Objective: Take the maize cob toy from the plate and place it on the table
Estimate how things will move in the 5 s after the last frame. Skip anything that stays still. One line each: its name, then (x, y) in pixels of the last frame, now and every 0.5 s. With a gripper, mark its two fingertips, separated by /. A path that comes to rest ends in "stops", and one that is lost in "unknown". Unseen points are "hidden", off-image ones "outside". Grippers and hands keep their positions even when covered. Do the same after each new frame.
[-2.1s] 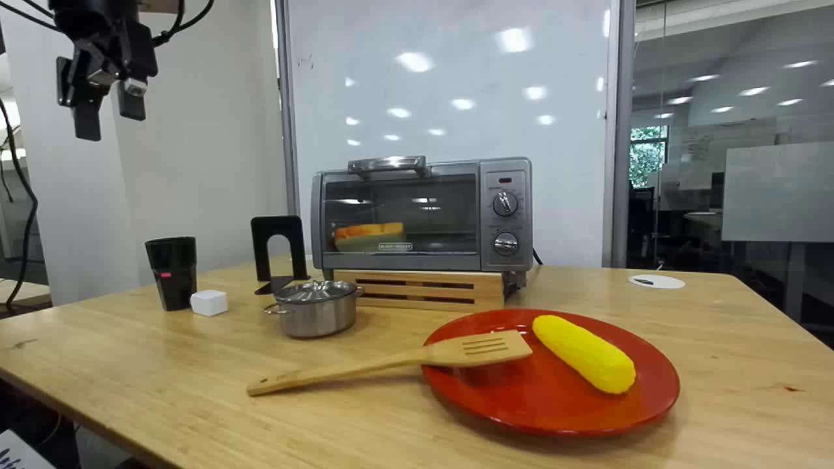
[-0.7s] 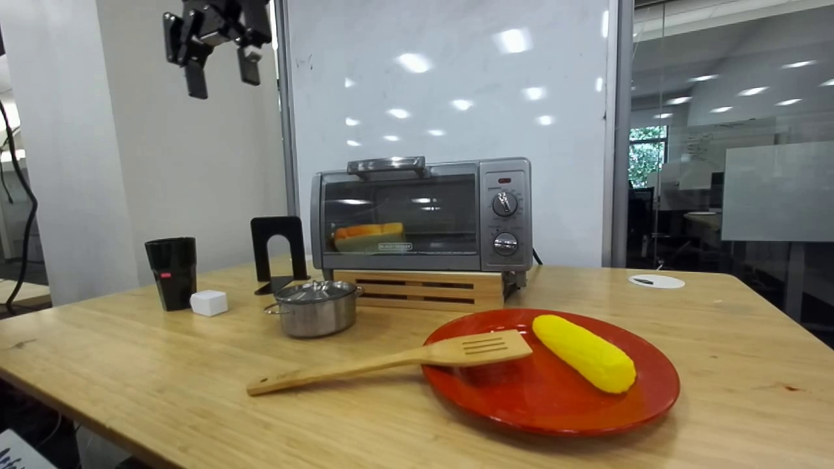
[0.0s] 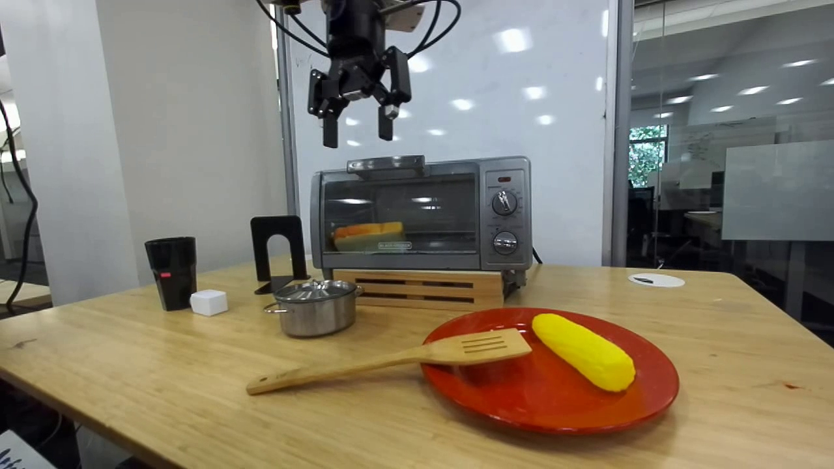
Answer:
gripper: (381, 138)/(329, 146) (401, 150)/(350, 158) (401, 150)/(350, 157) (401, 150)/(350, 157) (401, 150)/(350, 157) (401, 150)/(350, 157) (401, 150)/(350, 157) (403, 150)/(352, 158) (430, 156)/(380, 162) (473, 171)/(417, 176) (518, 200)/(450, 199)

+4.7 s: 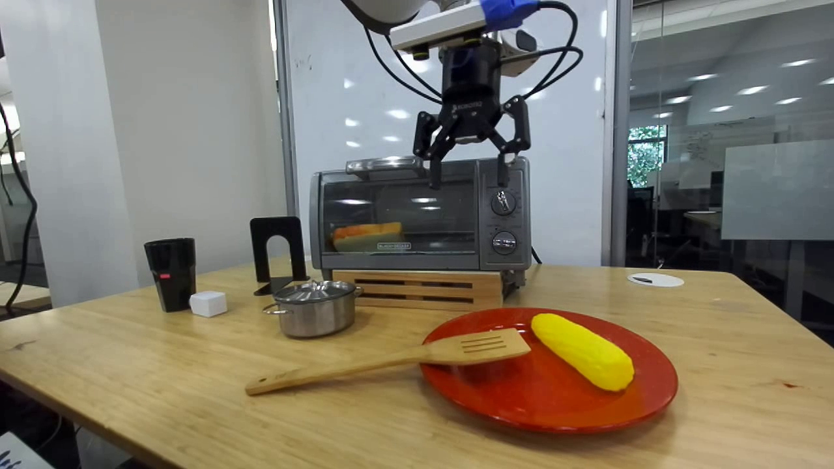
gripper: (500, 187)/(437, 189) (520, 201)/(452, 200) (519, 200)/(451, 198) (519, 200)/(451, 198) (519, 200)/(451, 198) (519, 200)/(451, 198) (519, 200)/(451, 198) (530, 223)/(461, 217) (603, 240)/(525, 239) (621, 277)/(544, 280) (612, 291)/(535, 293)

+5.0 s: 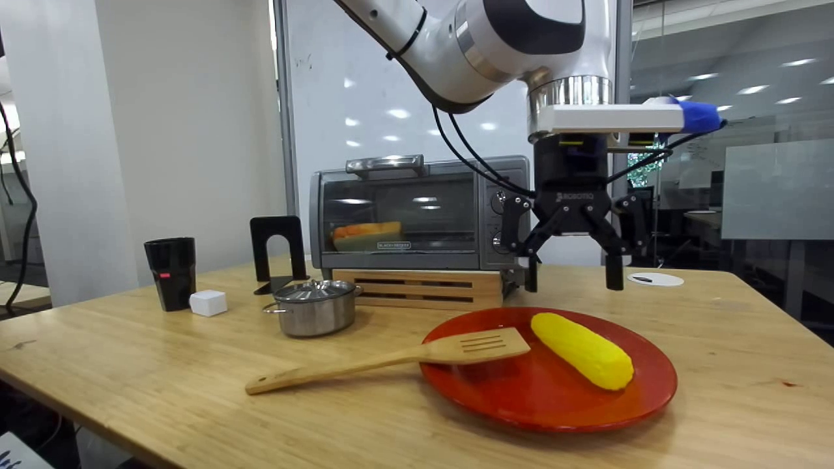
yellow maize cob toy: (584, 352) (584, 352) (584, 352) (584, 352) (584, 352) (584, 351) (581, 313) (562, 250) (525, 221) (472, 224) (396, 266)
gripper: (612, 291)/(535, 293) (608, 305)/(531, 305) (602, 342)/(526, 341) (609, 331)/(537, 335) (608, 331)/(536, 336) (598, 347)/(548, 351) (587, 328)/(559, 330) (570, 248)/(544, 252) (532, 231)/(505, 236) (495, 235)/(464, 238) (410, 281)/(380, 280)

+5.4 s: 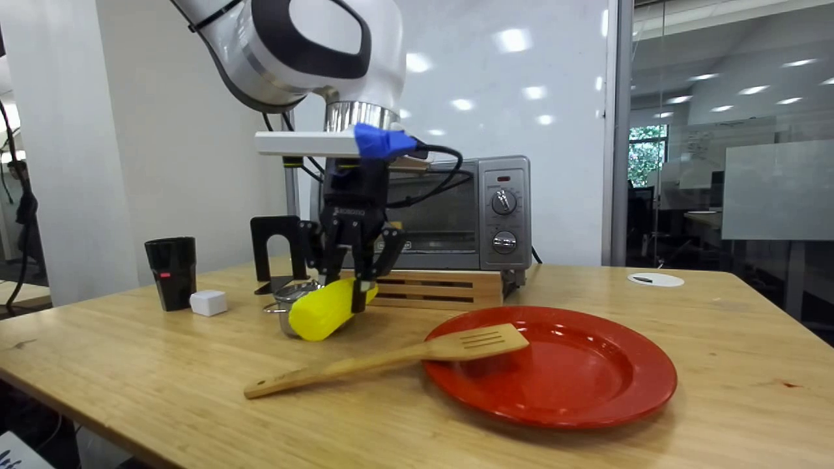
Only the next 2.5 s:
yellow maize cob toy: (331, 307) (314, 303) (325, 314) (338, 327) (350, 338) (354, 343)
gripper: (355, 312)/(330, 308) (327, 309)/(313, 302) (348, 304)/(336, 298) (363, 324)/(351, 318) (366, 335)/(345, 323) (395, 277)/(354, 274)

